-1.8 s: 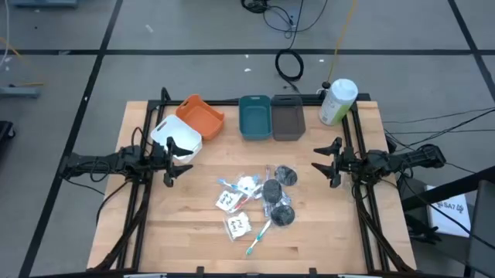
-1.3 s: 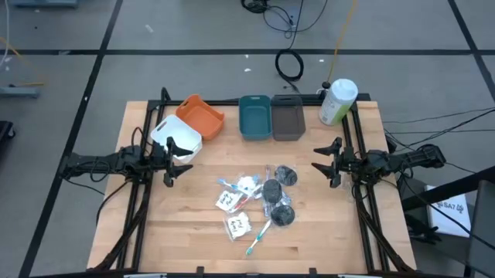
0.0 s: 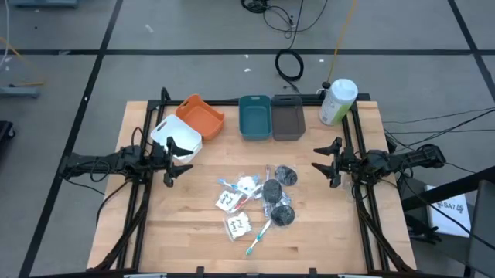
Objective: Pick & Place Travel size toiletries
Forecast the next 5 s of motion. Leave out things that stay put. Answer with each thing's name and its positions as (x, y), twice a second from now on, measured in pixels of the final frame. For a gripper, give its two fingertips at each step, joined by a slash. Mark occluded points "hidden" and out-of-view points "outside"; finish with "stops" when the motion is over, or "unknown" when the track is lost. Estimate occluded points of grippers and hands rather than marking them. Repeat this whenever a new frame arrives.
black round disc in plastic wrap: (285, 175) (285, 175) (285, 175) (285, 175) (285, 175) (285, 175) (285, 175) (286, 174) (284, 174) (278, 174) (274, 167)
robot's right gripper: (309, 167)/(311, 154) (309, 167)/(311, 154) (313, 159)/(313, 150) (313, 152)/(315, 144) (302, 174)/(303, 161) (295, 187)/(295, 174) (294, 185)/(292, 173) (293, 183)/(292, 177) (292, 182)/(292, 182) (287, 178)/(287, 178) (286, 169)/(286, 169)

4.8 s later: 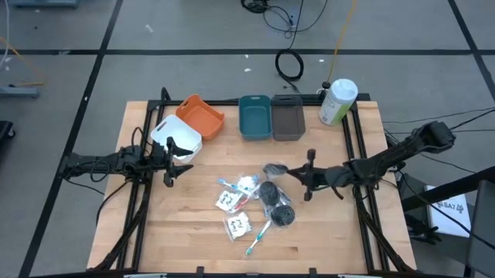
black round disc in plastic wrap: (275, 169) (272, 164) (272, 164) (271, 167) (270, 170) (268, 167) (266, 164) (266, 162) (265, 160) stops
robot's left gripper: (194, 153)/(194, 165) (194, 153)/(194, 165) (194, 153)/(194, 165) (194, 153)/(194, 165) (194, 153)/(194, 165) (193, 145)/(195, 156) (227, 148)/(230, 162) (254, 150)/(256, 164) (248, 155)/(249, 169) (258, 151)/(261, 165) (259, 155)/(260, 159)
robot's right gripper: (286, 172)/(286, 172) (285, 164)/(285, 164) (285, 163)/(285, 163) (284, 165)/(284, 165) (282, 166)/(282, 166) (282, 163)/(282, 163) (277, 156)/(277, 156) stops

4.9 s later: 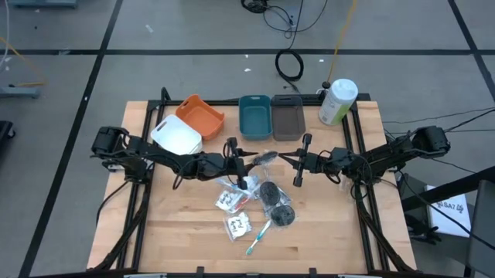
black round disc in plastic wrap: (265, 158) (260, 151) (207, 126) (206, 124) (205, 123) (205, 122) (204, 123) (203, 123) hidden hidden hidden
black round disc in plastic wrap: (269, 193) (269, 193) (269, 193) (269, 193) (269, 193) (269, 193) (269, 193) (269, 193) (269, 194) (269, 195) (266, 180)
robot's left gripper: (259, 153)/(260, 161) (254, 152)/(254, 153) (205, 121)/(206, 122) (197, 118)/(199, 119) (193, 119)/(201, 122) (182, 110)/(196, 116) (217, 121)/(224, 131) (219, 124)/(226, 134) stops
robot's right gripper: (277, 154)/(277, 154) (278, 154)/(279, 150) (283, 150)/(289, 137) (283, 150)/(288, 138) (283, 150)/(288, 137) (282, 151)/(288, 138) (280, 177)/(281, 166) (276, 187)/(277, 180) (267, 193)/(267, 186) stops

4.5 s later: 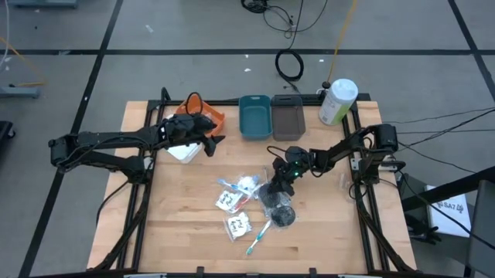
black round disc in plastic wrap: (269, 195) (266, 180) (263, 165) (263, 141) (262, 143) (262, 143) (259, 140) (255, 136) (251, 132) (227, 124) (203, 115)
robot's left gripper: (218, 126)/(225, 136) (218, 126)/(225, 136) (220, 127)/(227, 137) (241, 139)/(245, 153) (252, 138)/(255, 153) (258, 135)/(262, 150) (260, 138)/(262, 148) (261, 142)/(261, 143) (247, 133)/(247, 134) (217, 123)/(217, 124) (199, 118)/(199, 118)
robot's right gripper: (268, 192)/(267, 187) (267, 190)/(267, 190) (266, 160)/(266, 159) (268, 140)/(269, 139) (268, 142)/(268, 140) (268, 142)/(268, 141) (268, 142)/(268, 141) (268, 143)/(268, 141) (276, 144)/(279, 132) stops

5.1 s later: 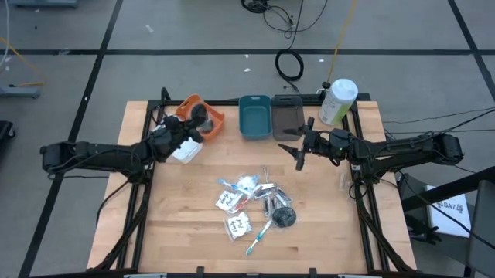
black round disc in plastic wrap: (199, 114) (199, 113) (200, 113) (199, 113) (205, 117) (209, 120) stops
robot's left gripper: (198, 117)/(199, 117) (199, 115)/(199, 115) (200, 116)/(201, 116) (198, 116)/(202, 116) (196, 115)/(204, 117) (204, 115)/(212, 119) (221, 131)/(225, 143) (228, 149)/(230, 164) (216, 152)/(218, 166) stops
robot's right gripper: (279, 144)/(282, 131) (279, 144)/(282, 131) (279, 144)/(282, 131) (279, 144)/(282, 131) (279, 144)/(282, 131) (279, 144)/(282, 131) (279, 145)/(282, 133) (279, 149)/(281, 137) (278, 154)/(280, 141) (276, 184)/(275, 170) (279, 212)/(276, 199)

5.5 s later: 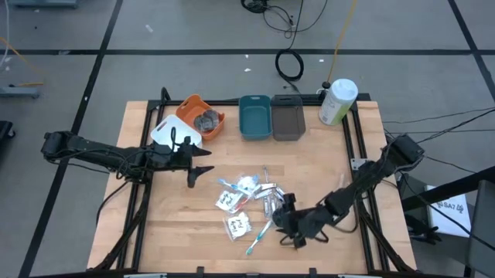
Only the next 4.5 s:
black round disc in plastic wrap: (284, 217) (284, 218) (286, 215) (288, 219) (288, 218) (284, 205) (281, 193) (281, 189) (282, 185) (282, 181)
robot's left gripper: (213, 153)/(215, 166) (213, 153)/(215, 166) (213, 153)/(215, 166) (213, 153)/(215, 166) (213, 153)/(215, 166) (213, 153)/(215, 166) (213, 145)/(215, 158) (233, 146)/(233, 160) (273, 161)/(271, 177) (282, 167)/(277, 183)
robot's right gripper: (276, 230)/(273, 216) (278, 233)/(277, 220) (283, 229)/(284, 217) (284, 227)/(284, 224) (287, 229)/(287, 229) (283, 211)/(283, 211) (286, 195)/(286, 195) (292, 188)/(292, 188) (290, 183)/(290, 183) (290, 184)/(290, 184)

